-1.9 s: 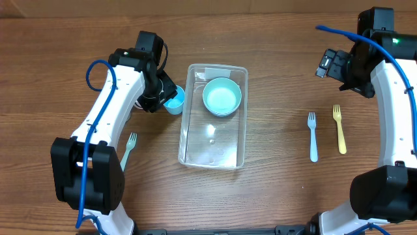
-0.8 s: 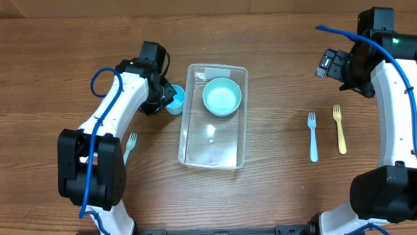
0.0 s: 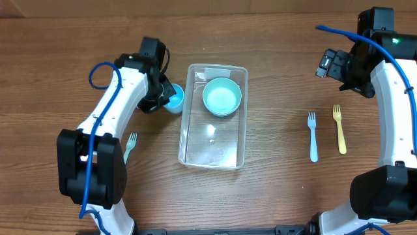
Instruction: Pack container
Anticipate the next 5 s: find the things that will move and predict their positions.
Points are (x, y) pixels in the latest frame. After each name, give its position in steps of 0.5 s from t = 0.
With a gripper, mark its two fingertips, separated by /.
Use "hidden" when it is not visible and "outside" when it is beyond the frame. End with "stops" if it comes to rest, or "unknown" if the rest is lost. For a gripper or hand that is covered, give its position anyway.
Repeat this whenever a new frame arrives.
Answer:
blue cup: (173, 99) (169, 82) (195, 84) (198, 148) (198, 147) (206, 147) (223, 143) (222, 140) stops
robot's left gripper: (161, 102)/(161, 102) (156, 86)/(156, 86) (180, 88)/(181, 88) (193, 103)/(194, 103) (192, 103)/(192, 103) (201, 127)/(201, 127) (215, 141)/(215, 141) (211, 132)/(227, 146) (206, 136)/(220, 149) (195, 129)/(209, 146) (200, 125)/(211, 143)

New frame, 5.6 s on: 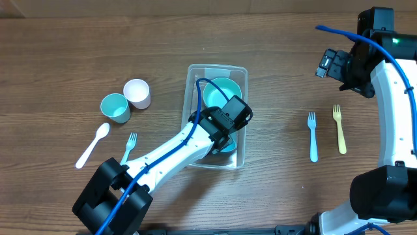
blue cup: (223, 138) (223, 139) (219, 143) (222, 144) (225, 145) hidden hidden hidden (218, 132) (217, 128) (220, 123)
robot's left gripper: (206, 121)/(216, 137) (214, 107)/(227, 123) (206, 110)/(219, 125) (196, 126)/(210, 145) (207, 134)/(219, 155) (208, 133)/(220, 156) (205, 125)/(216, 145) (204, 120)/(214, 136) (205, 118)/(211, 127) (196, 109)/(203, 116) (200, 100)/(210, 108)

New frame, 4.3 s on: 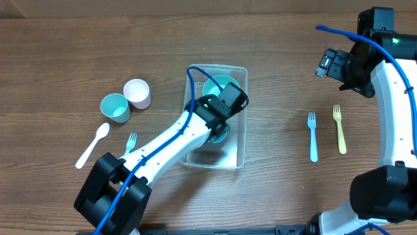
blue cup: (216, 129) (219, 125) (222, 121) stops
pale pink cup: (137, 93) (137, 93) (137, 93) (137, 93) (137, 93) (137, 95) (157, 76) hidden hidden (223, 110) (223, 110)
robot's left gripper: (201, 114)/(208, 121) (198, 102)/(206, 109) (203, 88)/(214, 93) (127, 78)/(140, 75) (137, 87)/(150, 86) (147, 97)/(147, 97) (150, 70)/(150, 70) (214, 85)/(214, 85) (232, 110)/(232, 110) (233, 114)/(233, 114) (234, 114)/(235, 114)

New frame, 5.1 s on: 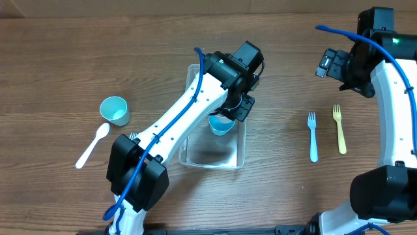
pale pink cup: (223, 110) (224, 119) stops
green cup: (115, 110) (115, 110) (115, 110) hidden hidden (115, 110) (115, 112) (116, 114) (124, 103) (145, 74) hidden
robot's left gripper: (234, 114)/(235, 114) (233, 114)/(235, 115) (227, 103)/(229, 104) (137, 73)/(153, 71) (115, 90)/(129, 86) (113, 87)/(127, 82) (113, 107)/(129, 102) (117, 109)/(134, 106) (127, 109)/(127, 109) (154, 73)/(154, 73) (213, 93)/(213, 93)

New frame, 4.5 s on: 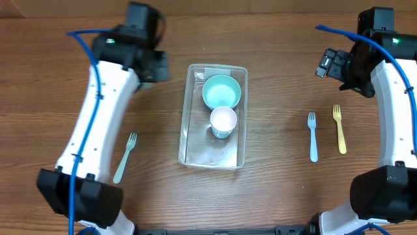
green cup: (145, 74) hidden hidden hidden (225, 117) stops
robot's left gripper: (154, 73)/(154, 73) (213, 93)/(213, 93) (231, 105)/(231, 105) (235, 111)/(236, 111) (190, 91)/(207, 94) (125, 101)/(145, 98) (123, 149)/(138, 144) (107, 159)/(134, 151) (112, 155)/(138, 149) (122, 153)/(130, 152) (124, 152)/(125, 152)

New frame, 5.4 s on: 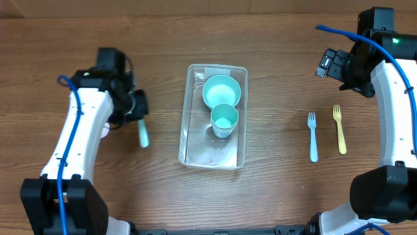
mint green fork: (141, 120) (181, 119) (199, 128) (201, 134) stops
white spoon: (93, 145) (93, 145) hidden (93, 145) (93, 145) (93, 145) (93, 145) (93, 145) (96, 144) (98, 143) (112, 120)
robot's left gripper: (140, 115)/(140, 115) (194, 111)/(195, 111) (189, 108)/(204, 107) (106, 124)/(127, 119) (98, 137)/(122, 142) (73, 136)/(98, 138) (81, 136)/(105, 140) (88, 136)/(111, 141) (90, 139)/(107, 143) (94, 141)/(98, 141) (112, 118)/(113, 118)

